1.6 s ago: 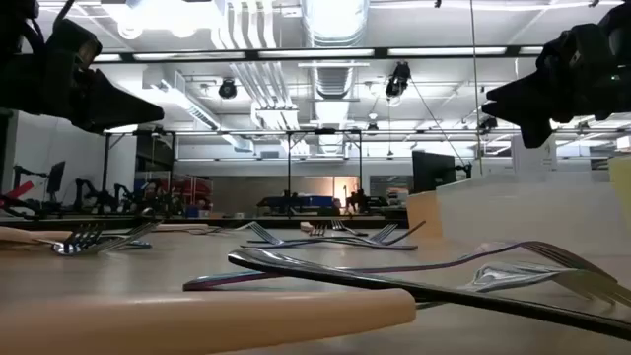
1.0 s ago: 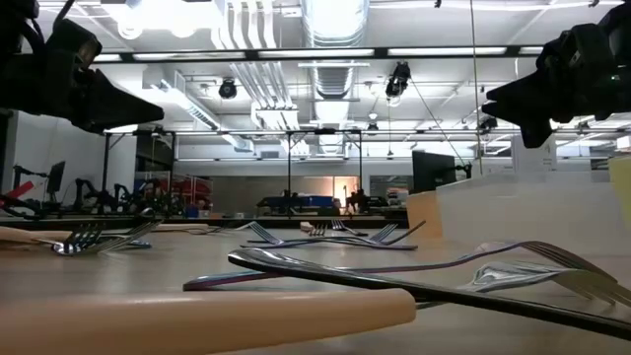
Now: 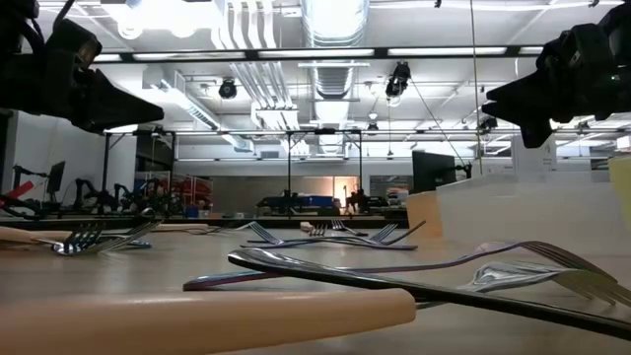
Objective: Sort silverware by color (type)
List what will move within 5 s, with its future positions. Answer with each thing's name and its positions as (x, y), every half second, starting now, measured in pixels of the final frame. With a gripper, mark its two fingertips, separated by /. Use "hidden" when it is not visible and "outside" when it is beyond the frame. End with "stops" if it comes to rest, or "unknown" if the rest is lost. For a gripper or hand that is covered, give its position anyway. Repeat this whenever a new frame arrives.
robot's right gripper: (483, 116)/(480, 127) (483, 116)/(480, 127) (483, 116)/(480, 127) (483, 116)/(480, 127) (483, 116)/(480, 127) (483, 115)/(480, 126) (481, 111)/(478, 122) (477, 87)/(474, 100) (448, 113)/(453, 122) (413, 146)/(421, 150) (376, 165)/(389, 171)

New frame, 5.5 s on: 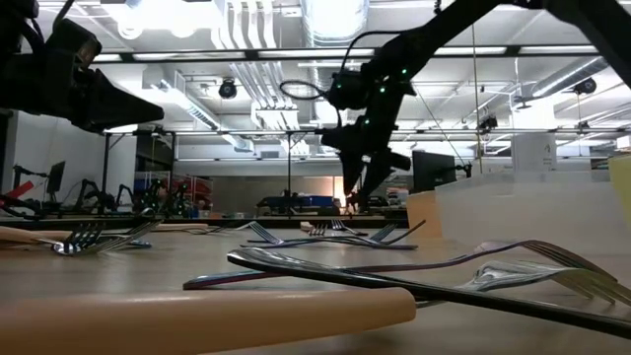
black fork: (349, 230) (349, 230) (349, 229) (349, 220) (370, 178) (403, 135) hidden hidden hidden hidden hidden
robot's left gripper: (162, 114)/(161, 111) (162, 114)/(161, 111) (162, 114)/(161, 111) (162, 114)/(161, 111) (162, 114)/(161, 111) (162, 114)/(161, 111) (162, 114)/(161, 111) (162, 114)/(161, 111) (162, 113)/(161, 110) (164, 94)/(163, 88) (165, 94)/(163, 84)
robot's right gripper: (347, 198)/(362, 202) (339, 220)/(356, 223) (345, 238)/(360, 239) (353, 238)/(353, 238) (349, 169)/(349, 169) (438, 148)/(438, 148) (480, 188)/(480, 188) (457, 193)/(457, 192) (451, 198)/(455, 196) (391, 175)/(397, 177) (353, 187)/(358, 190)

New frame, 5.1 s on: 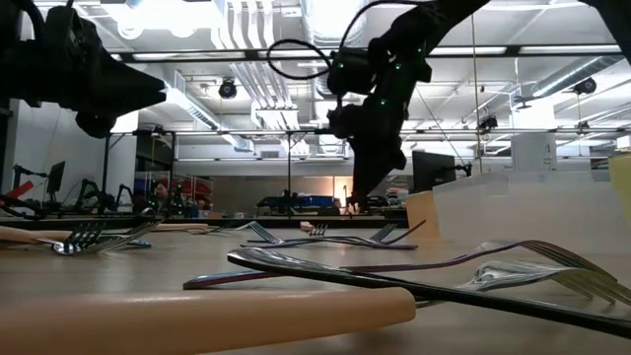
iridescent fork: (337, 240) (337, 240) (337, 240) (337, 239) (342, 226) (393, 152) (455, 146) (518, 160) (555, 168) hidden hidden
robot's left gripper: (165, 94)/(164, 85) (166, 91)/(165, 81) (168, 99)/(167, 89) (168, 104)/(168, 94) (168, 104)/(168, 94) (169, 106)/(169, 96) (168, 120)/(171, 110) (168, 127)/(172, 118) (170, 131)/(174, 121) (173, 126)/(177, 115) (176, 121)/(180, 109)
robot's right gripper: (358, 189)/(362, 194) (342, 204)/(343, 205) (323, 215)/(325, 216) (320, 236)/(322, 236) (321, 223)/(321, 223) (372, 137)/(372, 137) (459, 137)/(459, 137) (547, 171)/(547, 171) (541, 166)/(537, 168) (497, 132)/(491, 136) (459, 138)/(453, 144)

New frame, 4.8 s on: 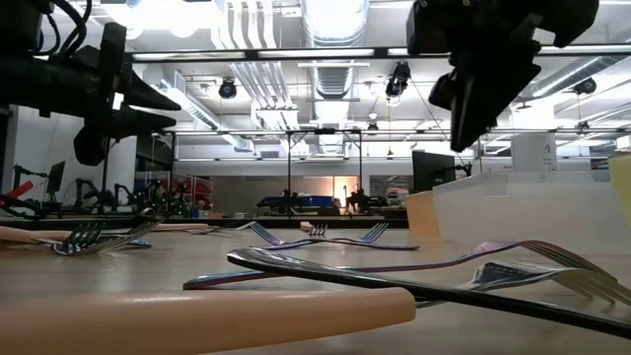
black fork: (439, 293) (439, 293) (439, 293) (439, 293) (439, 293) (439, 293) (449, 290) (414, 172) (449, 51) (460, 109) (475, 169)
pink-handled fork: (301, 315) (301, 315) (301, 315) (301, 315) (301, 315) (301, 315) (301, 315) (317, 316) stops
robot's left gripper: (176, 119)/(179, 108) (179, 123)/(182, 111) (180, 132)/(183, 120) (180, 132)/(182, 120) (181, 119)/(181, 105) (181, 119)/(180, 105) (181, 119)/(180, 105) (181, 119)/(180, 105) (182, 119)/(182, 106) (182, 122)/(185, 110) (182, 123)/(185, 111)
robot's right gripper: (464, 130)/(458, 136) (491, 131)/(477, 141) (514, 123)/(493, 137) (464, 83)/(445, 107) (347, 89)/(359, 131) (338, 177)/(361, 214) (346, 209)/(355, 223) (329, 67)/(329, 69) (384, 21)/(384, 22) (426, 127)/(427, 127) (463, 190)/(463, 190)

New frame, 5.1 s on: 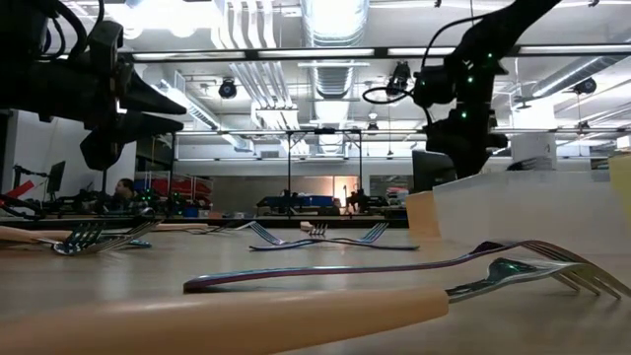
iridescent fork: (332, 241) (332, 241) (332, 241) (332, 241) (332, 241) (332, 241) (333, 241) (363, 177) (438, 145) (530, 161) hidden
robot's left gripper: (182, 123)/(185, 111) (183, 136)/(185, 124) (184, 139)/(187, 127) (184, 138)/(187, 127) (184, 140)/(186, 129) (184, 147)/(186, 136) stops
robot's right gripper: (465, 193)/(466, 193) (445, 178)/(451, 179) (397, 140)/(401, 147) (379, 176)/(384, 182) (336, 202)/(341, 205) (343, 232)/(347, 232) (350, 249)/(350, 249) (343, 152)/(343, 153) (491, 126)/(491, 126) (554, 155)/(555, 155) (506, 114)/(508, 122)

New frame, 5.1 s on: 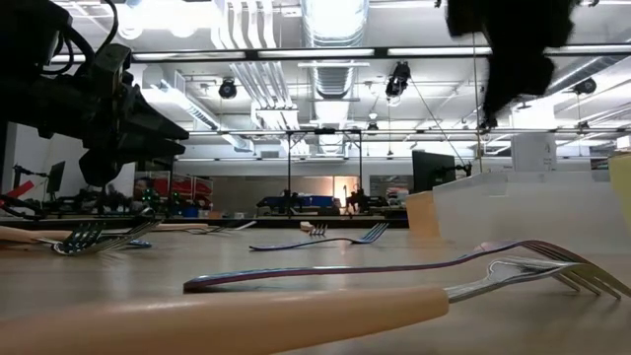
iridescent fork: (409, 267) (409, 267) (410, 267) (411, 267) (420, 213) (429, 155) (462, 145) (516, 175) (562, 202) hidden hidden
robot's right gripper: (482, 90)/(483, 102) (484, 110)/(476, 124) (462, 169)/(447, 181) (470, 214)/(456, 220) (458, 216)/(457, 217) (448, 140)/(448, 140) (468, 68)/(468, 68) (559, 124)/(559, 124) (581, 143)/(580, 144) (491, 63)/(489, 79) (532, 68)/(505, 96)

